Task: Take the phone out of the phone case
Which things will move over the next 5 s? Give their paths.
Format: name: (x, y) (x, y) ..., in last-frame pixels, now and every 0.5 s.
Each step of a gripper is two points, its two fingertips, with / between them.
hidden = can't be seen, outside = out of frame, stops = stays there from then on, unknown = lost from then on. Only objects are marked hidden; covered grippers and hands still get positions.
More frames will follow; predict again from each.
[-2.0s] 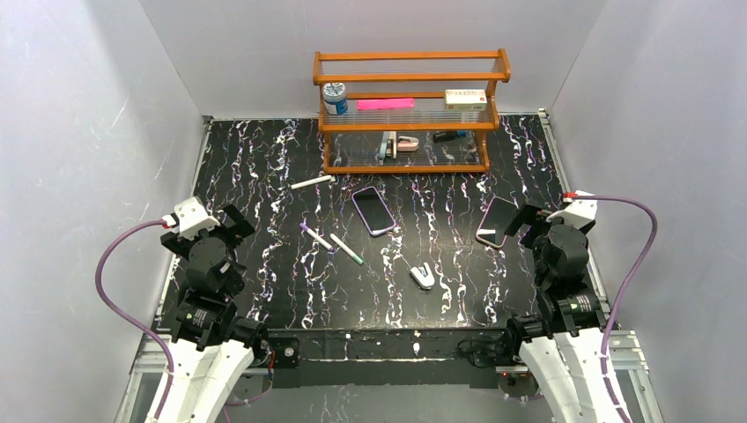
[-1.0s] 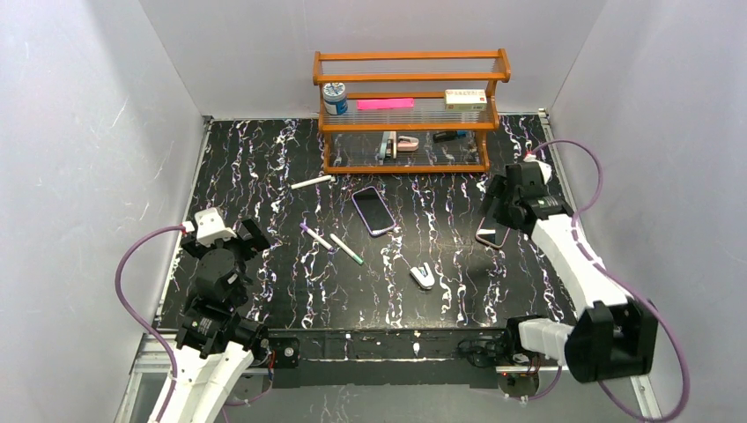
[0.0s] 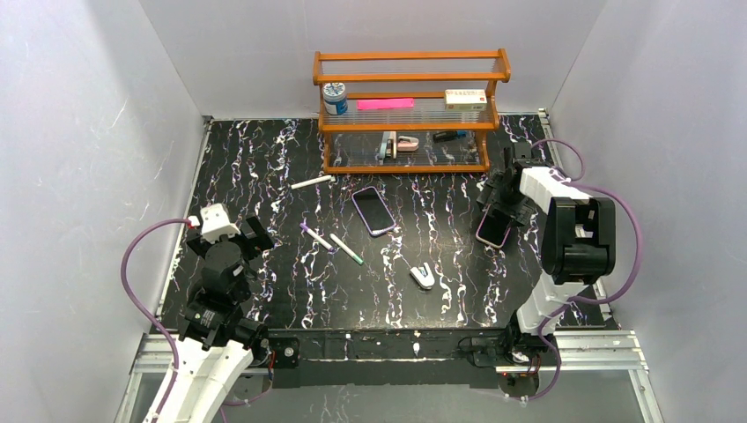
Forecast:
black phone: (497, 222) (497, 222) (494, 222) (485, 221) (467, 216) (424, 208) (396, 210) (379, 214) (374, 210) (369, 199) (366, 188)
pale pink phone case: (497, 222) (497, 222) (494, 222) (485, 221) (467, 216) (424, 208) (396, 210) (379, 214) (374, 210) (369, 199) (366, 188)
robot's left gripper: (223, 234)/(258, 220) (226, 234)/(260, 220) (228, 233)/(263, 220) (247, 226)/(281, 217) (286, 224)/(316, 219) (319, 215)/(344, 205) (341, 209)/(361, 197) (359, 207)/(375, 197) (370, 198)/(371, 198) (359, 182)/(359, 182) (355, 176)/(355, 175)
robot's right gripper: (483, 210)/(511, 225) (488, 213)/(517, 227) (482, 215)/(511, 228) (482, 217)/(507, 228) (457, 208)/(482, 216) (411, 210)/(434, 206) (384, 217)/(404, 203) (366, 225)/(384, 207) (361, 220)/(379, 202) (381, 196)/(402, 185) (396, 207)/(406, 207)

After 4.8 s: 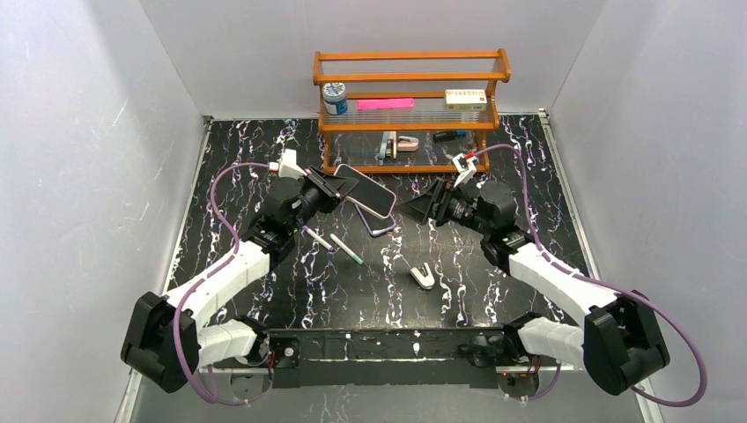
black phone: (365, 190) (366, 182) (366, 175) (363, 170) (361, 167) (361, 167) (360, 173) (361, 185) (364, 194) stops
pale pink phone case: (365, 190) (366, 182) (366, 175) (363, 170) (361, 167) (361, 167) (360, 173) (361, 185) (364, 194) stops
robot's left gripper: (355, 180)/(355, 179) (355, 168)/(355, 167) (355, 166)/(355, 165) (352, 164)/(352, 163) (351, 160)/(350, 158) (350, 153)/(350, 152) (351, 164)/(351, 163) (360, 172)/(360, 172) (364, 182)/(364, 182) stops
robot's right gripper: (396, 206)/(409, 205) (392, 202)/(397, 203) (388, 194)/(389, 194) (386, 190)/(386, 189) (384, 189)/(385, 185) (381, 189)/(383, 183) (389, 206)/(393, 192) (396, 219)/(399, 200) (390, 229)/(388, 210) (385, 230)/(383, 219) (384, 232)/(380, 221)

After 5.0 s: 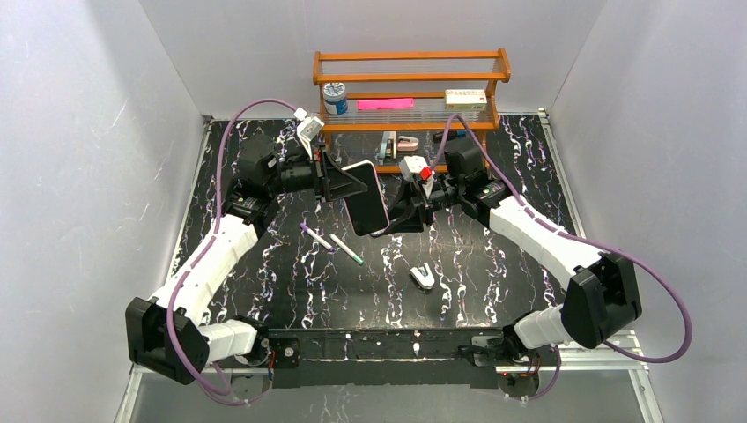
black phone: (364, 199) (364, 201) (362, 202) (360, 197) (359, 191) (358, 187) (358, 183) stops
pale pink phone case: (364, 199) (364, 201) (362, 202) (360, 197) (359, 191) (358, 187) (358, 183) stops
robot's left gripper: (366, 187)/(367, 187) (367, 189)/(367, 190) (368, 192)/(369, 192) (369, 194)/(369, 195) (366, 181)/(367, 182) (363, 169)/(363, 169) (364, 163)/(364, 163) (360, 159)/(360, 159) stops
robot's right gripper: (384, 232)/(380, 221) (383, 231)/(381, 224) (377, 236)/(374, 228) (368, 224)/(367, 218) (381, 220)/(384, 205) (386, 216)/(395, 205) (380, 201)/(385, 201) stops

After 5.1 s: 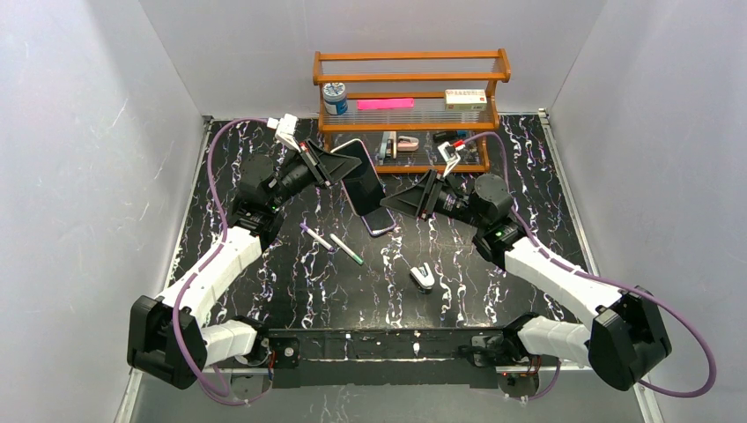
black phone: (360, 178) (360, 178) (361, 176) (367, 177) (368, 178) (372, 168) (383, 150) (384, 147) (383, 148) (386, 150) (383, 171)
pale pink phone case: (360, 178) (360, 178) (361, 176) (367, 177) (368, 178) (372, 168) (383, 150) (384, 147) (383, 148) (386, 150) (371, 138)
robot's left gripper: (359, 160)/(359, 160) (359, 160)/(359, 159) (360, 159)/(361, 158) (370, 160)/(370, 160) (368, 162)/(370, 163) (348, 168)/(358, 170) (361, 189)/(367, 186) (374, 188)/(379, 186) (383, 182)/(386, 178) (384, 170)/(385, 169) (374, 159)/(374, 158)
robot's right gripper: (382, 200)/(386, 200) (385, 199)/(390, 198) (382, 199)/(385, 199) (377, 197)/(378, 197) (377, 198)/(377, 197) (383, 184)/(383, 184) (390, 166)/(390, 166) (392, 162)/(392, 163) (392, 164)/(392, 164) (392, 167)/(392, 167) (391, 185)/(391, 185)

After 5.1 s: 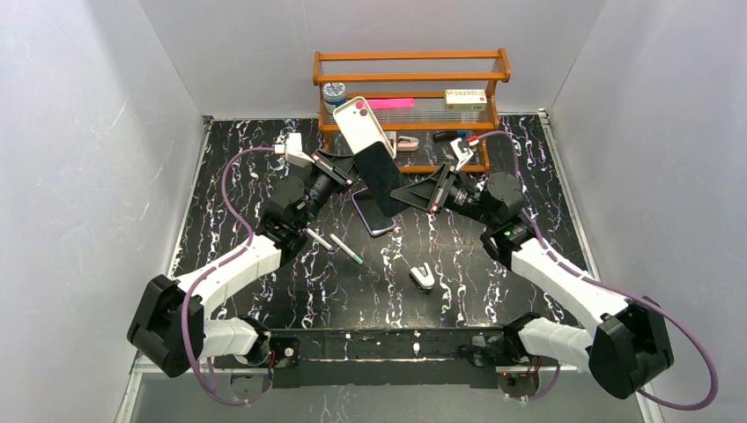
black phone: (382, 179) (442, 185) (473, 210) (472, 211) stops
pale pink phone case: (364, 133) (352, 156) (365, 182) (382, 191) (400, 196) (415, 203) (430, 209) (435, 214) stops
robot's left gripper: (367, 154)/(368, 154) (354, 175)/(354, 175) (363, 199)/(364, 199) (387, 206)/(387, 206) (399, 212)/(399, 211) (413, 217)/(413, 217) (432, 220)/(433, 220) (426, 222)/(439, 215) (387, 213)/(414, 205) (306, 202)/(338, 195) (270, 222)/(305, 214)
robot's right gripper: (393, 192)/(393, 192) (446, 197)/(447, 198) (475, 214)/(476, 215) (473, 213)/(474, 214) (470, 206)/(480, 218) (475, 205)/(492, 225) (479, 200)/(497, 220) (476, 200)/(495, 218) (436, 207)/(461, 213) (392, 218)/(420, 212) (371, 216)/(398, 207)

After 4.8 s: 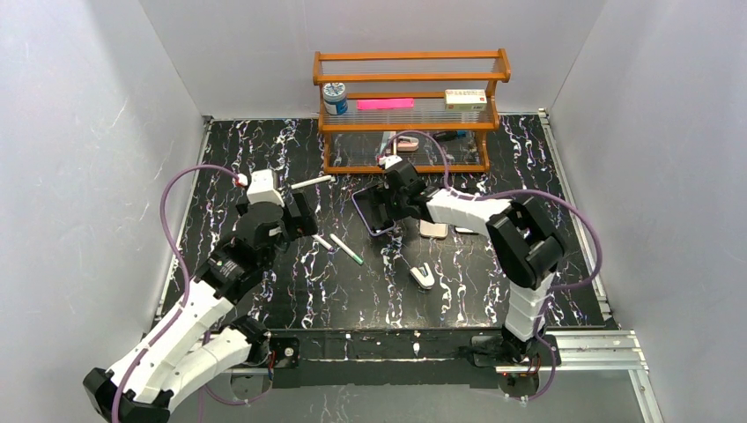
phone in lilac case: (373, 210) (373, 210) (373, 210) (373, 210) (373, 210) (373, 210) (369, 225) (363, 223) (364, 231) (362, 228) (361, 216)
robot's left gripper: (278, 217)/(311, 209) (266, 224)/(301, 217) (273, 231)/(307, 223) (276, 234)/(310, 225) (283, 242)/(315, 233) (292, 244)/(322, 233) (307, 239)/(334, 224) (328, 236)/(350, 216) (340, 235)/(355, 210) (353, 226)/(358, 217) (356, 208)/(356, 207)
robot's right gripper: (374, 217)/(402, 209) (364, 216)/(391, 206) (365, 218)/(392, 209) (362, 217)/(389, 207) (361, 222)/(387, 211) (364, 223)/(387, 213) (361, 233)/(384, 227) (354, 228)/(375, 225) (356, 234)/(376, 232) (352, 232)/(372, 229) (357, 220)/(376, 217)

